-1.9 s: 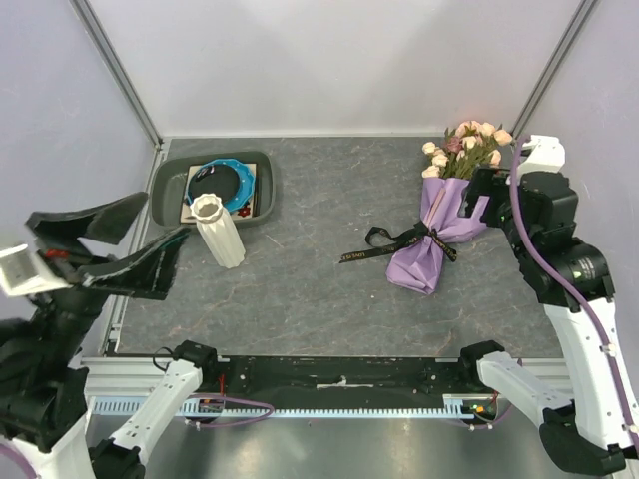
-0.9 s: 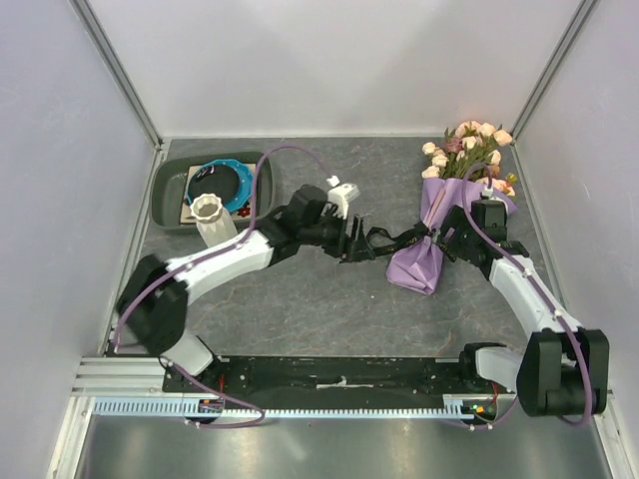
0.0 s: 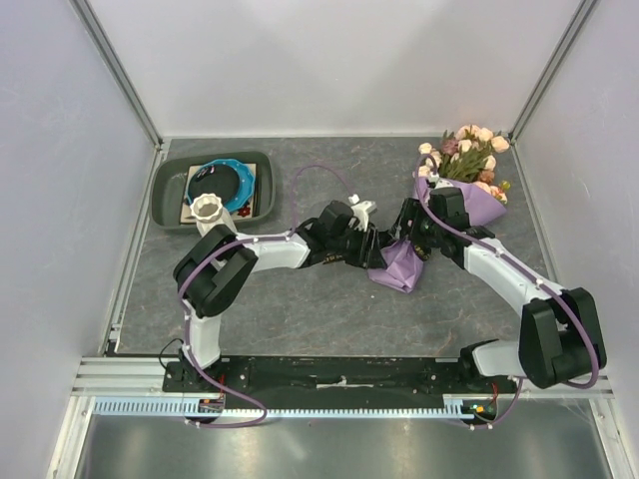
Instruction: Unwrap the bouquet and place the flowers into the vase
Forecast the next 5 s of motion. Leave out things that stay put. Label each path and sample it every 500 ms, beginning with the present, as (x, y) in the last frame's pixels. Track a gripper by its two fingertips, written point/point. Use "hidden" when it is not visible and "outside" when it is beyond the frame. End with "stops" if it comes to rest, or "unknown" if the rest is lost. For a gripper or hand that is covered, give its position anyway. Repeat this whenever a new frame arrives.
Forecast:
black ribbon with gold lettering: (385, 244) (387, 242) (387, 242) (385, 241) (381, 240) (376, 240) (372, 239) (373, 238) (380, 242) (392, 249) (404, 256)
robot's left gripper: (376, 263)/(386, 266) (377, 267)/(387, 270) (383, 274)/(389, 275) (384, 277)/(389, 278) (385, 278)/(390, 280) (380, 271)/(393, 276) (380, 252)/(389, 255) (366, 241)/(374, 241) (386, 279)/(392, 279) (351, 250)/(365, 248) (351, 255)/(363, 253)
robot's right gripper: (390, 231)/(413, 236) (405, 223)/(434, 230) (413, 241)/(442, 251) (391, 223)/(410, 234) (374, 208)/(391, 217) (368, 200)/(384, 208) (368, 203)/(386, 212) (413, 246)/(443, 253) (385, 228)/(401, 233) (407, 249)/(429, 253) (388, 231)/(401, 229)

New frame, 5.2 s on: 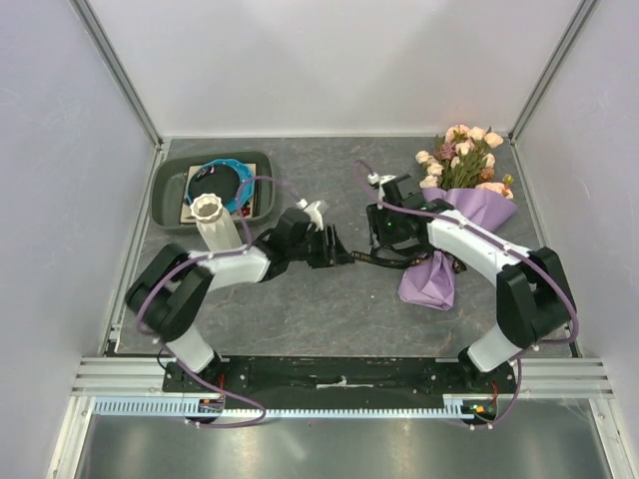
rose bouquet in purple wrapping paper: (457, 210) (457, 210) (457, 210) (457, 210) (442, 211) (426, 213) (415, 214) stops
black ribbon with gold lettering: (407, 258) (405, 258) (405, 256) (404, 251) (391, 242) (378, 234) (372, 218) (378, 188) (390, 208) (399, 225) (406, 234)
robot's left gripper: (342, 261)/(353, 260) (322, 268)/(332, 270) (320, 269)/(331, 271) (325, 267)/(338, 268) (365, 260)/(376, 259) (365, 268)/(369, 267) (361, 276)/(364, 275) (362, 274)/(365, 274) (362, 270)/(371, 269) (350, 230)/(359, 229) (350, 234)/(364, 229)
robot's right gripper: (372, 242)/(386, 239) (353, 259)/(368, 248) (354, 255)/(355, 254) (359, 231)/(359, 231) (382, 195)/(382, 195) (378, 190)/(378, 190) (386, 140)/(386, 140) (397, 76)/(397, 76) (430, 136)/(430, 136) (478, 197)/(478, 197) (490, 205)/(490, 205)

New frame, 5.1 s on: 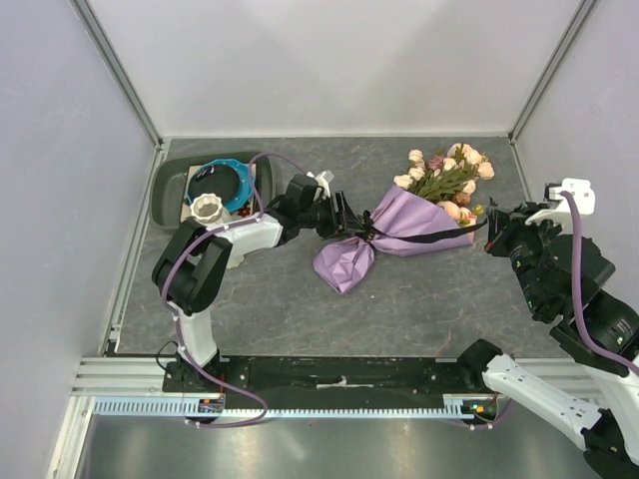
black ribbon with gold lettering: (406, 235) (406, 235) (406, 235) (406, 235) (405, 238) (399, 247) (394, 260) (384, 248) (371, 227) (350, 260) (351, 268)
robot's left gripper: (350, 234)/(364, 228) (344, 235)/(357, 226) (345, 229)/(355, 212) (350, 230)/(355, 215) (358, 213)/(358, 213) (396, 204)/(396, 204) (394, 258)/(394, 258) (356, 226)/(356, 226) (347, 170)/(347, 170) (366, 172)/(366, 172) (322, 226)/(332, 228)
robot's right gripper: (489, 205)/(489, 205) (491, 207)/(491, 207) (491, 207)/(491, 207) (489, 208)/(489, 208) (488, 211)/(488, 211) (465, 221)/(465, 221) (428, 239)/(428, 239) (452, 231)/(452, 231) (471, 215)/(471, 215) (365, 230)/(365, 230) (365, 261)/(365, 261)

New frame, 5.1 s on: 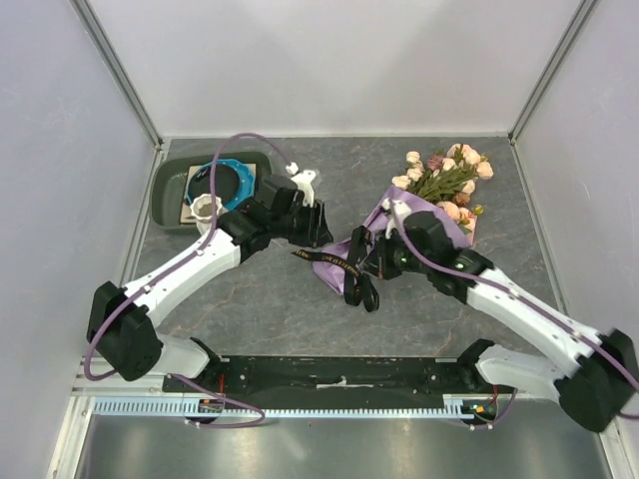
black ribbon with gold lettering: (351, 268) (353, 275) (354, 277) (358, 278) (366, 270) (376, 256) (380, 248) (381, 246) (381, 246) (382, 240) (376, 221)
robot's left gripper: (320, 236)/(332, 239) (334, 244)/(343, 245) (314, 255)/(322, 256) (311, 257)/(320, 259) (311, 258)/(320, 259) (316, 260)/(326, 261) (341, 256)/(347, 256) (375, 312)/(387, 319) (373, 335)/(387, 343) (376, 326)/(376, 326) (322, 164)/(322, 164)
robot's right gripper: (360, 267)/(360, 266) (360, 232)/(378, 232) (345, 264)/(356, 260) (348, 266)/(348, 266) (378, 219)/(378, 219) (456, 195)/(456, 195) (460, 167)/(460, 167) (464, 166)/(464, 166) (465, 174)/(465, 174) (467, 176)/(467, 176) (465, 202)/(465, 202)

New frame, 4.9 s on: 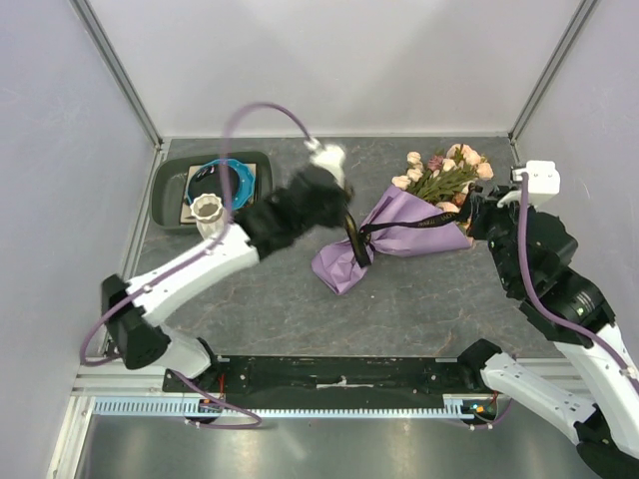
black ribbon with gold lettering: (384, 229) (364, 210) (370, 216) (356, 228) (343, 240) (341, 254) (344, 263) (340, 265) (335, 274) (332, 283) (332, 283)
robot's left gripper: (346, 208)/(346, 208) (334, 116)/(334, 116) (399, 160)/(399, 160) (394, 167)/(394, 167) (379, 166)/(379, 166) (366, 248)/(366, 248) (348, 304)/(348, 304) (343, 296)/(343, 296) (330, 278)/(338, 280) (331, 264)/(343, 264) (345, 246)/(354, 246)
robot's right gripper: (474, 193)/(474, 193) (409, 231)/(409, 231) (355, 241)/(355, 241) (310, 229)/(313, 227) (337, 252)/(362, 237) (417, 243)/(448, 247) (375, 216)/(406, 217) (351, 228)/(358, 227) (355, 237)/(361, 236) (361, 248)/(368, 248) (375, 246)/(379, 245)

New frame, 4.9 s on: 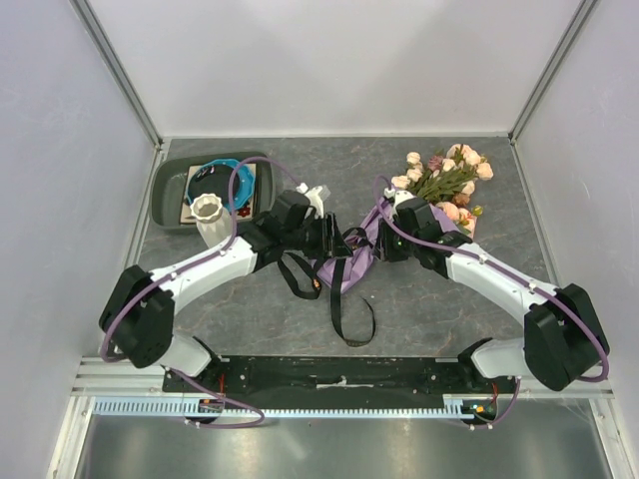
robot's left gripper: (341, 254)/(351, 253) (353, 251)/(357, 250) (350, 266)/(353, 266) (350, 269)/(354, 269) (348, 263)/(356, 263) (352, 255)/(359, 255) (354, 260)/(360, 260) (353, 268)/(361, 268) (354, 274)/(360, 273) stops
robot's right gripper: (373, 252)/(380, 251) (371, 239)/(374, 239) (367, 244)/(371, 243) (366, 244)/(368, 244) (371, 238)/(371, 238) (376, 243)/(376, 243) (366, 239)/(370, 238) (364, 244)/(365, 243) (365, 237)/(366, 236) (367, 237)/(372, 235) (363, 244)/(372, 239)

